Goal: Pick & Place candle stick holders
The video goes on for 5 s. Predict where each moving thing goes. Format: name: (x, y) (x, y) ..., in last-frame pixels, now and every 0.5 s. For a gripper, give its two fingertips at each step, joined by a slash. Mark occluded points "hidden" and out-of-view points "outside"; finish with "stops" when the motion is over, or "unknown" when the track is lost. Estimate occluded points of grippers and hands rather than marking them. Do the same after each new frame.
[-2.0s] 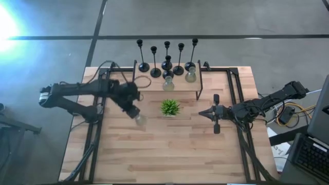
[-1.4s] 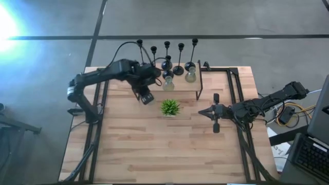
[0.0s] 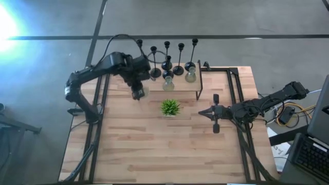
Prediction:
clear glass candle holder: (143, 91) (142, 103) (142, 115) (141, 125) hidden hidden (140, 124) stops
robot's left gripper: (138, 87)/(139, 88) (138, 93)/(138, 94) (139, 108)/(138, 109) (139, 124)/(139, 125) (139, 126)/(139, 127) (140, 118)/(139, 122) (138, 112)/(138, 116) (138, 126)/(138, 126) (138, 127)/(138, 128) (138, 124)/(140, 126) (137, 122)/(141, 127)

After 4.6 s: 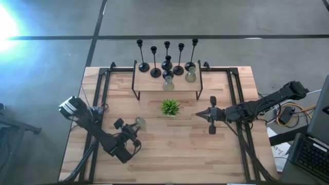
clear glass candle holder: (140, 124) (140, 124) (140, 124) (140, 122) (139, 110) (142, 97) (144, 83) (145, 77) stops
robot's left gripper: (138, 124)/(140, 127) (136, 120)/(141, 125) (137, 116)/(142, 121) (138, 116)/(142, 118) (138, 105)/(142, 108) (140, 84)/(144, 87) (144, 73)/(148, 76) (143, 71)/(147, 73) stops

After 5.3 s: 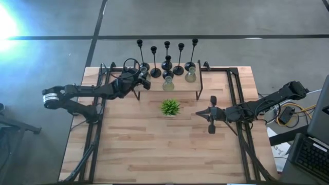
robot's left gripper: (143, 69)/(148, 72) (144, 69)/(150, 73) (140, 70)/(148, 76) (132, 98)/(134, 109) (133, 115)/(133, 120) (127, 118)/(127, 119) (127, 121)/(127, 121) (128, 116)/(128, 116) (130, 113)/(130, 113) stops
robot's right gripper: (196, 113)/(196, 113) (196, 113)/(196, 113) (196, 113)/(196, 113) (196, 113)/(196, 113) (197, 117)/(197, 117) (206, 114)/(206, 114) (211, 113)/(211, 113) (210, 113)/(210, 113) (208, 111)/(208, 111) stops

